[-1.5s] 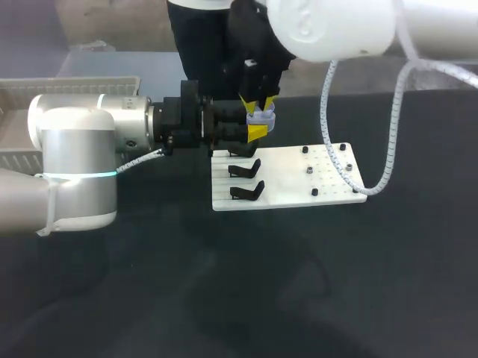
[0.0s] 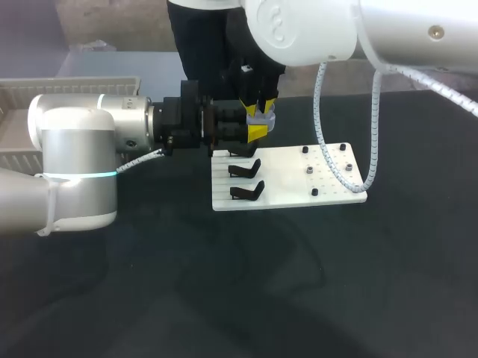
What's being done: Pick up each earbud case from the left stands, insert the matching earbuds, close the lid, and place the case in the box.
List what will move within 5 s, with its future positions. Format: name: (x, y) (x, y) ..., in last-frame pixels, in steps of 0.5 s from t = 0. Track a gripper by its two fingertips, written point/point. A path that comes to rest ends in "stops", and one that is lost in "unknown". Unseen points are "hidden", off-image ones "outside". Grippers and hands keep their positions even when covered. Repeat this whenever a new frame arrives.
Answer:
lavender earbud case: (261, 119) (261, 119) (261, 119) (261, 119) (261, 119) (261, 119) (261, 119) (259, 118) (252, 114) (230, 107) (149, 89)
robot's left gripper: (266, 119)/(266, 128) (266, 119)/(267, 128) (266, 120)/(267, 129) (266, 120)/(266, 128) (266, 119)/(267, 128) (266, 119)/(267, 128) (266, 119)/(267, 128) (266, 119)/(266, 128) (266, 119)/(267, 128) (241, 103)/(243, 112) (157, 77)/(161, 86)
robot's right gripper: (253, 113)/(261, 111) (253, 115)/(261, 112) (254, 117)/(262, 114) (253, 117)/(261, 115) (251, 119)/(263, 114) (249, 113)/(263, 108) (255, 73)/(270, 71) (266, 98)/(280, 96) (268, 107)/(282, 106) (274, 98)/(311, 105) (310, 128)/(356, 148)

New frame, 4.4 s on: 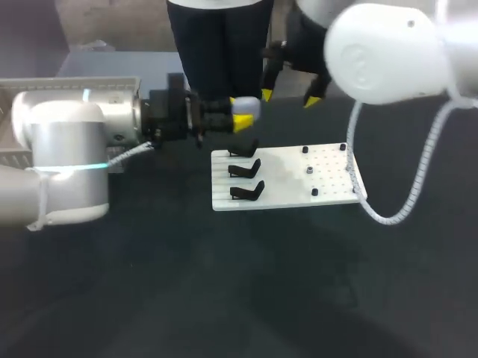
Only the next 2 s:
lavender earbud case: (246, 110) (165, 92) (107, 91) (100, 115) (109, 131)
robot's left gripper: (257, 113)/(258, 122) (174, 80)/(178, 90) (101, 91)/(106, 100) (95, 104)/(101, 112) (94, 97)/(108, 117)
robot's right gripper: (269, 99)/(300, 102) (307, 122)/(353, 142) (309, 136)/(355, 157) (304, 143)/(351, 164) (304, 142)/(350, 163)

